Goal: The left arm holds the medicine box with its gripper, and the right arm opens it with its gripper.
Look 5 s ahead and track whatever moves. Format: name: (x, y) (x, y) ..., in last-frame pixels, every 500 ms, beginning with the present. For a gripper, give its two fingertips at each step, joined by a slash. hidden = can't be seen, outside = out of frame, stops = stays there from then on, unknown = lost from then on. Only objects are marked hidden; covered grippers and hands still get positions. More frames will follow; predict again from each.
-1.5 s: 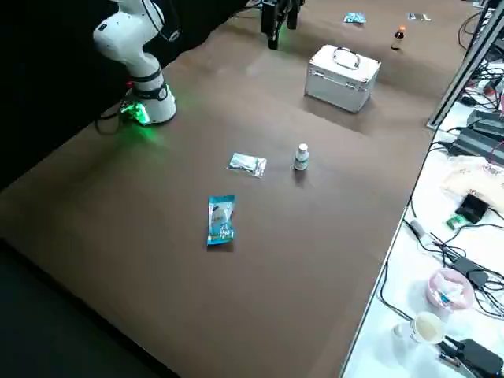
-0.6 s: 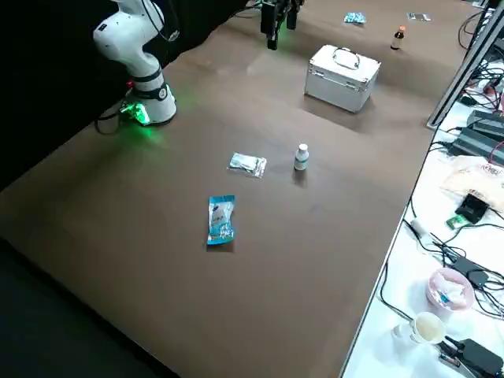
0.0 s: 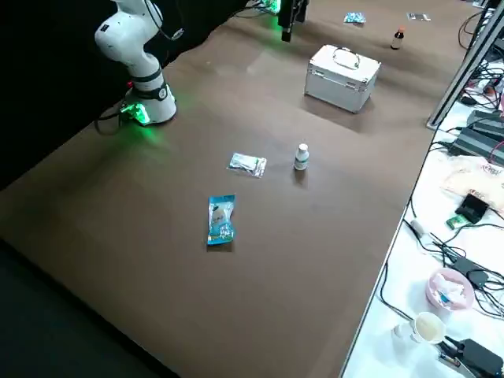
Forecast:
left gripper: (286, 41)/(300, 22) (296, 39)/(308, 18) (306, 36)/(316, 15) (317, 37)/(327, 16) (329, 39)/(340, 19) (335, 43)/(347, 28) (338, 47)/(351, 39) (339, 50)/(353, 45) (340, 54)/(354, 49) stops
right gripper: outside outside (363, 21)/(376, 32) (358, 30)/(374, 40) (351, 44)/(371, 53) (349, 48)/(370, 58) stops

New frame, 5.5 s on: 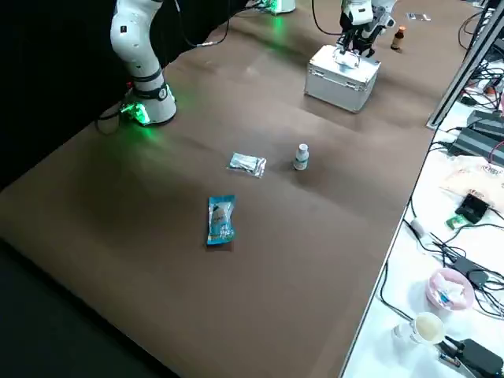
left gripper: (343, 54)/(348, 51) (342, 53)/(347, 51) (341, 52)/(346, 50) (340, 52)/(345, 50) (337, 60)/(342, 57) (334, 66)/(340, 63) (332, 72)/(338, 69) (331, 74)/(337, 71) (330, 76)/(336, 73) (327, 79)/(334, 74) (313, 89)/(328, 73)

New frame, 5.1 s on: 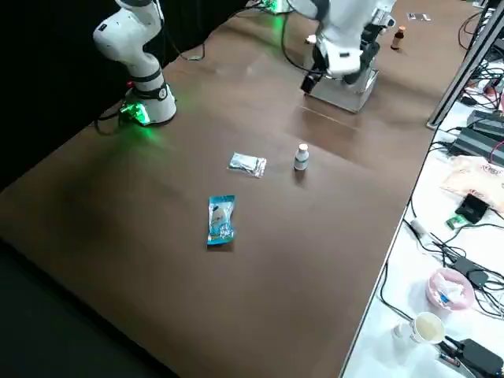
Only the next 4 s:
left gripper: (309, 91)/(327, 72) (299, 72)/(317, 52) (289, 53)/(308, 32) (280, 35)/(299, 14) (278, 38)/(297, 17) (277, 39)/(297, 18) (275, 40)/(295, 20) (272, 42)/(292, 23) (269, 44)/(288, 25)

